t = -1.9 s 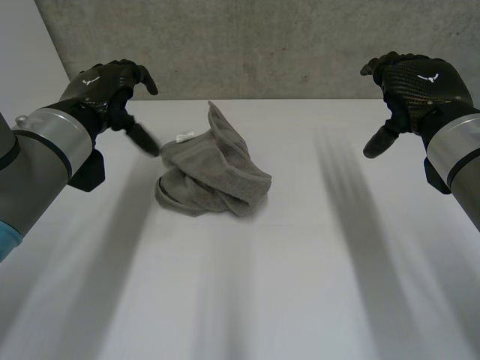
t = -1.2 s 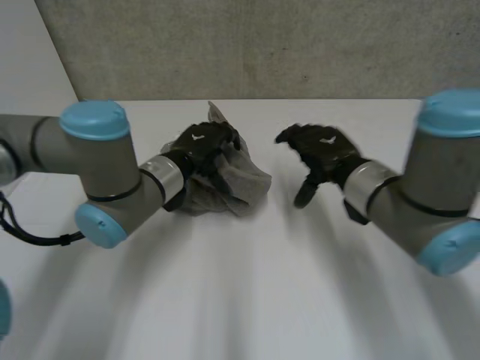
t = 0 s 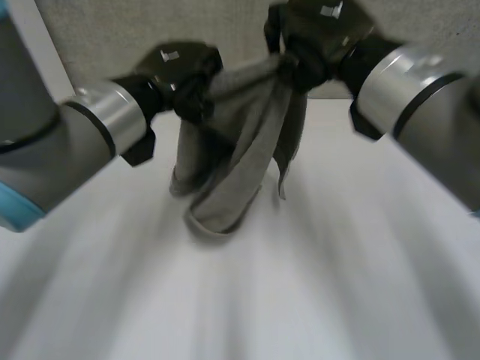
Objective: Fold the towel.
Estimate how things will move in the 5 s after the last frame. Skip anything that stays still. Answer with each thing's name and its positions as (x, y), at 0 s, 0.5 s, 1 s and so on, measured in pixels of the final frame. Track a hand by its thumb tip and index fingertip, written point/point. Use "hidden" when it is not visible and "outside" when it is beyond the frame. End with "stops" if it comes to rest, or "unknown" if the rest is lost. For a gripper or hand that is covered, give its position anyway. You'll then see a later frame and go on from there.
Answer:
gray towel: (235, 139) (234, 133) (210, 163) (200, 191) (211, 202) (213, 206) (213, 206) (213, 206) (212, 208) (210, 208) (206, 206)
left hand: (206, 112)/(217, 81) (173, 60)/(184, 32) (154, 149)/(162, 128) (143, 214)/(147, 179) (145, 211)/(155, 162) (136, 206)/(157, 167) (129, 214)/(148, 184) (125, 224)/(150, 191) (122, 215)/(141, 197) (107, 228)/(126, 213) (81, 218)/(95, 199)
right hand: (283, 72)/(273, 51) (275, 43)/(260, 21) (265, 131)/(244, 108) (261, 221)/(240, 202) (279, 256)/(260, 241) (309, 273)/(289, 254) (309, 273)/(288, 254) (311, 275)/(289, 255) (313, 273)/(291, 254) (336, 289)/(297, 244) (332, 268)/(307, 216)

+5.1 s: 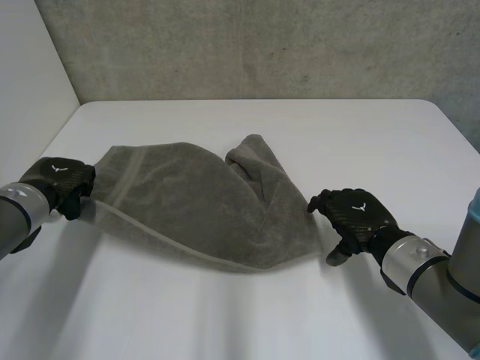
gray towel: (205, 205) (205, 202) (204, 199) (198, 151) (201, 98) (206, 47) (205, 117) (204, 173) (205, 173) (205, 174) (204, 168)
left hand: (75, 214)/(88, 195) (76, 196)/(87, 182) (70, 180)/(83, 167) (57, 117)/(64, 102) outside outside outside (56, 160)/(71, 148) (58, 162)/(71, 151) (60, 163)/(72, 154) (55, 161)/(68, 150)
right hand: (330, 262)/(310, 210) (324, 248)/(317, 228) (318, 248)/(307, 227) (333, 112)/(319, 92) outside outside outside (311, 223)/(289, 200) (318, 223)/(303, 201) (326, 222)/(318, 202) (343, 185)/(336, 168)

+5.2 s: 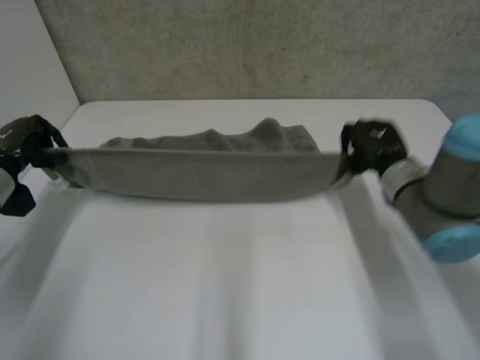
gray towel: (203, 165) (227, 166) (238, 177) (241, 193) (241, 195) (241, 198) (241, 200) (241, 200) (244, 201) (258, 207) (258, 211)
left hand: (53, 160)/(66, 148) (54, 153)/(71, 137) (68, 160)/(79, 139) (99, 167)/(100, 148) (105, 179)/(110, 147) (111, 191)/(119, 146) (115, 202)/(122, 153) (118, 212)/(121, 167) (120, 217)/(120, 174) (119, 205)/(122, 156) (137, 205)/(142, 152)
right hand: (351, 166)/(344, 150) (391, 146)/(370, 131) (402, 137)/(381, 120) (366, 158)/(346, 138) (376, 192)/(350, 158) (385, 226)/(354, 177) (390, 234)/(361, 188) (393, 225)/(371, 193) (383, 212)/(367, 190) (327, 182)/(308, 155) (297, 191)/(272, 155)

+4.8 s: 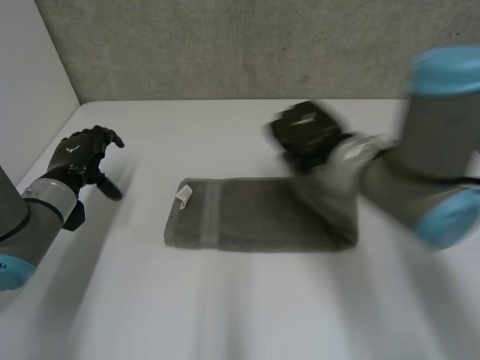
gray towel: (266, 210) (244, 213) (241, 212) (250, 214) (263, 226) (251, 236) stops
left hand: (119, 198)/(122, 146) (164, 214)/(173, 161) (184, 242)/(199, 193) (188, 240)/(204, 188) (190, 192)/(198, 129) (196, 196)/(198, 138) (232, 246)/(241, 193) (223, 224)/(230, 166) (187, 153)/(186, 80) (182, 173)/(181, 108) (207, 217)/(211, 170)
right hand: (293, 164)/(273, 135) (303, 231)/(270, 185) (314, 242)/(293, 213) (333, 241)/(319, 223) (292, 234)/(272, 207) (247, 294)/(200, 231) (287, 251)/(262, 187) (293, 221)/(272, 155) (354, 147)/(352, 63) (355, 151)/(350, 67) (330, 170)/(312, 89)

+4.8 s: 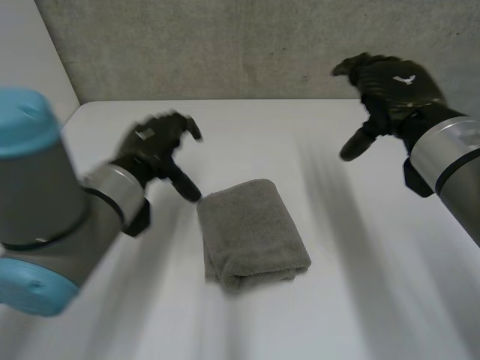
gray towel: (251, 236) (249, 237) (149, 137) (233, 180) (292, 208) (254, 171) (216, 133) (267, 163) (308, 187) (321, 204) (322, 208)
left hand: (198, 198)/(199, 139) (221, 246)/(229, 216) (193, 176)/(192, 142) (206, 198)/(210, 176) (209, 212)/(216, 197) (178, 193)/(177, 171) (146, 175)/(138, 146) (143, 174)/(136, 147) (141, 174)/(136, 149) (139, 168)/(132, 141) (148, 171)/(141, 142)
right hand: (343, 156)/(334, 73) (310, 192)/(281, 114) (308, 198)/(276, 120) (331, 214)/(303, 148) (344, 216)/(321, 165) (319, 165)/(302, 137) (294, 114)/(283, 109) (289, 149)/(266, 127) (287, 161)/(257, 126) (291, 219)/(243, 174) (332, 241)/(300, 191)

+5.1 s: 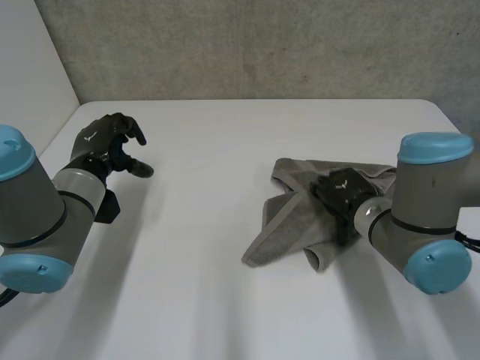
gray towel: (321, 208) (343, 34) (247, 193) (240, 195) (238, 201) (237, 204) (237, 204) (238, 197) (251, 193) (264, 190) (269, 189)
left hand: (151, 173)/(143, 143) (150, 173)/(143, 142) (123, 122)/(109, 87) (152, 134)/(141, 91) (151, 135)/(140, 91) (143, 136)/(132, 93) (141, 144)/(130, 103) (164, 184)/(163, 147) (186, 235)/(199, 201) (183, 238)/(193, 206) (184, 229)/(192, 202)
right hand: (342, 241)/(315, 191) outside (341, 222)/(299, 161) (355, 140)/(355, 63) (354, 141)/(353, 64) (283, 218)/(256, 157) (207, 267)/(179, 234) (272, 225)/(251, 196) (345, 188)/(335, 164) (371, 183)/(364, 163) (378, 186)/(371, 166)

